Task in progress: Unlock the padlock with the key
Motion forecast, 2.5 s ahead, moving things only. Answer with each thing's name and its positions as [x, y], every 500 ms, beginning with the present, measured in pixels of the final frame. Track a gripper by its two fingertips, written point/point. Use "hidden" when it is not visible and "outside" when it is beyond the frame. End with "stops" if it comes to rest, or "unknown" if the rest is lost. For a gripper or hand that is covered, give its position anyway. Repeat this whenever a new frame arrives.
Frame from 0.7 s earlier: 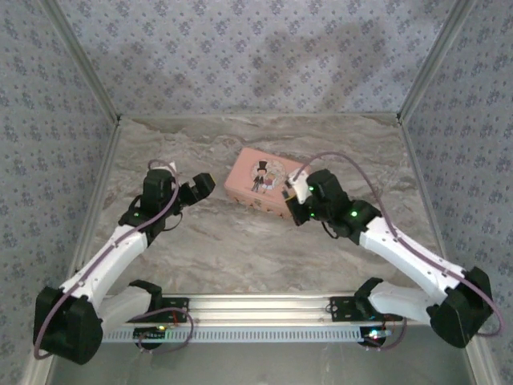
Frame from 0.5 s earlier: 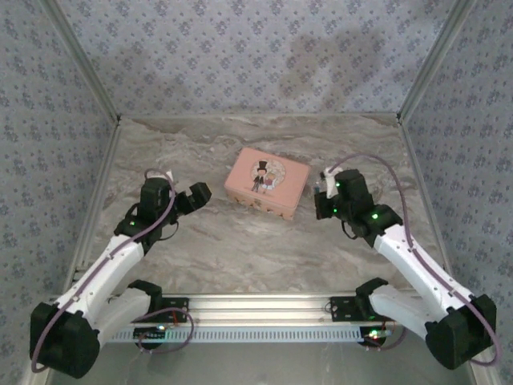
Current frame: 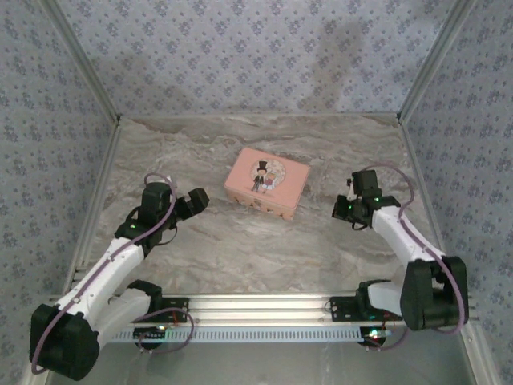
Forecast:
robot's left gripper: [182, 206]/[204, 195] [182, 207]/[204, 196] [171, 188]/[196, 178] [140, 193]/[168, 186] [140, 187]/[167, 181] [143, 187]/[170, 182]
robot's right gripper: [338, 211]/[339, 211] [338, 210]/[348, 215] [352, 186]/[380, 198] [357, 188]/[386, 195] [347, 183]/[376, 186] [347, 184]/[375, 187]

